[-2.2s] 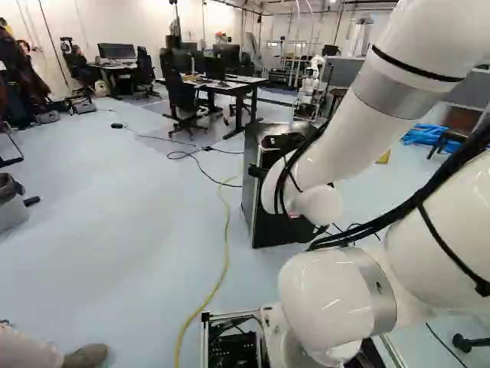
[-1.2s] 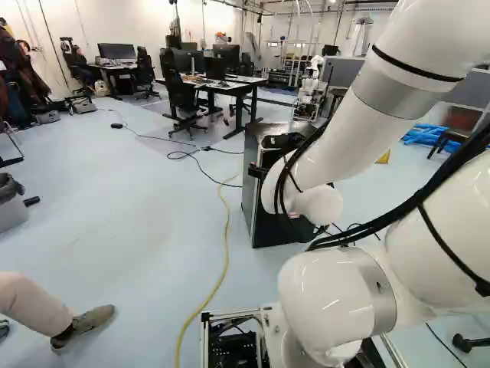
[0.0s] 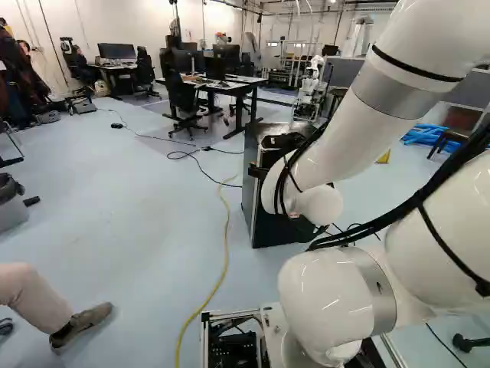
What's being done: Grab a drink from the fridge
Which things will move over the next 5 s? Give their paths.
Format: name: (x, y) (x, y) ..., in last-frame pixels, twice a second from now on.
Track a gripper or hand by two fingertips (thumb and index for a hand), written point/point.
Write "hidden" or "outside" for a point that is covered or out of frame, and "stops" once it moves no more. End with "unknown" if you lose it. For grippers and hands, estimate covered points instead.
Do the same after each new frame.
hand on the left: outside (2, 307)/(23, 316) (10, 307)/(33, 311) stops
hand on the right: outside (1, 331)/(10, 337) (5, 324)/(21, 333) stops
robot's right gripper: (253, 165)/(287, 164) (253, 165)/(286, 164) (251, 165)/(285, 165) (249, 164)/(282, 166) (243, 164)/(277, 166) (238, 160)/(272, 164) (238, 153)/(270, 160) (244, 153)/(276, 162) (253, 156)/(284, 166) (256, 157)/(287, 167) (257, 159)/(287, 168)

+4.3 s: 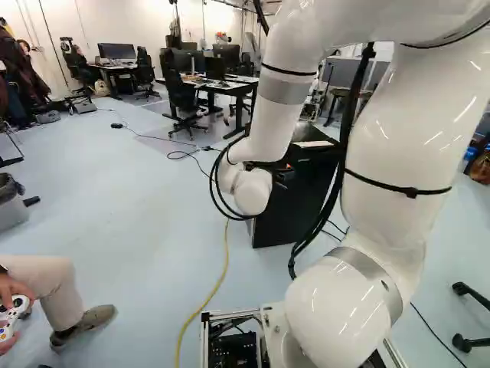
robot's right gripper: (256, 157)/(286, 167) (257, 158)/(287, 168) (257, 160)/(286, 169) (256, 162)/(284, 171) (254, 160)/(282, 169) (254, 158)/(280, 167) (253, 155)/(279, 165) (252, 153)/(277, 163) (253, 152)/(278, 163) (255, 153)/(279, 164) (259, 154)/(282, 166)

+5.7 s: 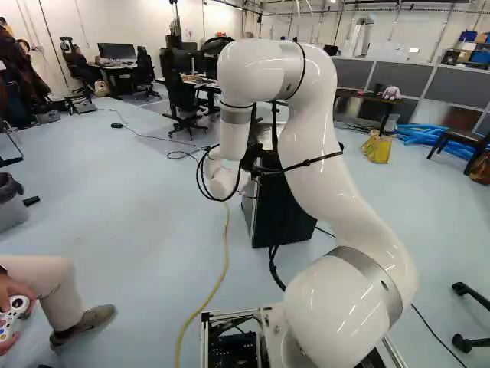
robot's right gripper: (259, 154)/(283, 167) (259, 154)/(283, 167) (261, 155)/(284, 167) (265, 157)/(288, 170) (268, 160)/(292, 173) (265, 165)/(291, 176) (256, 167)/(283, 177) (249, 165)/(276, 175) (244, 161)/(270, 172) (244, 159)/(269, 170) (246, 156)/(270, 168)

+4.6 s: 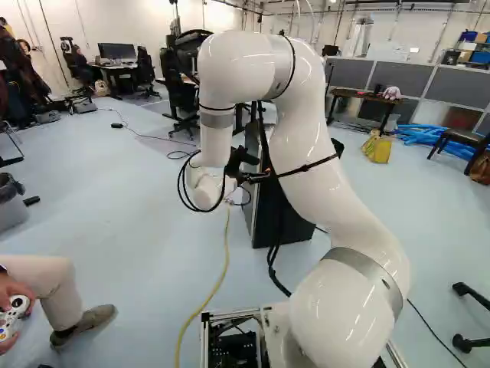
black mini fridge door: (292, 198) (292, 198) (292, 198) (292, 198) (292, 198) (292, 198) (293, 200) (296, 204) stops
robot's right gripper: (244, 158)/(269, 170) (247, 156)/(271, 168) (250, 154)/(273, 167) (253, 153)/(276, 166) (258, 153)/(280, 166) (262, 154)/(284, 167) (266, 155)/(288, 169) (269, 157)/(292, 170) (273, 159)/(296, 172) (276, 161)/(301, 174) (280, 164)/(306, 177)

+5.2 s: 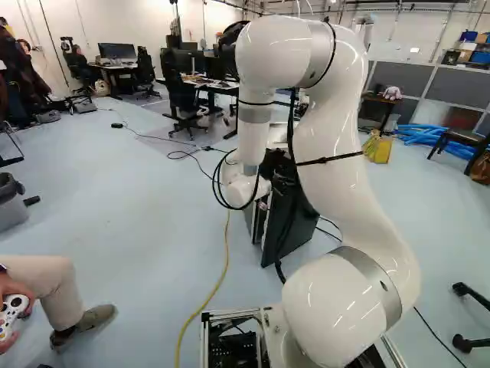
black mini fridge door: (298, 207) (300, 209) (303, 213) (308, 216) (313, 219) (319, 221) (327, 223) (335, 224) (345, 225) (357, 224) (366, 224)
robot's right gripper: (282, 165)/(308, 178) (287, 169)/(314, 182) (292, 173)/(321, 187) (299, 179)/(330, 193) (309, 185)/(341, 200) (320, 191)/(355, 207) (334, 192)/(370, 211) (349, 194)/(383, 216) (365, 195)/(397, 221) (381, 196)/(411, 224) (396, 195)/(421, 225)

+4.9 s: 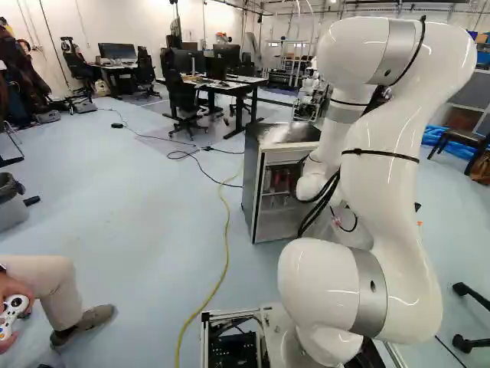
robot's right gripper: (393, 196)/(419, 225) (407, 194)/(429, 224) (417, 195)/(434, 225) (416, 195)/(436, 225) (402, 190)/(431, 217) (383, 185)/(417, 209) (361, 183)/(398, 202) (338, 178)/(374, 191) (317, 175)/(351, 184) (297, 180)/(327, 185) (283, 187)/(310, 189)

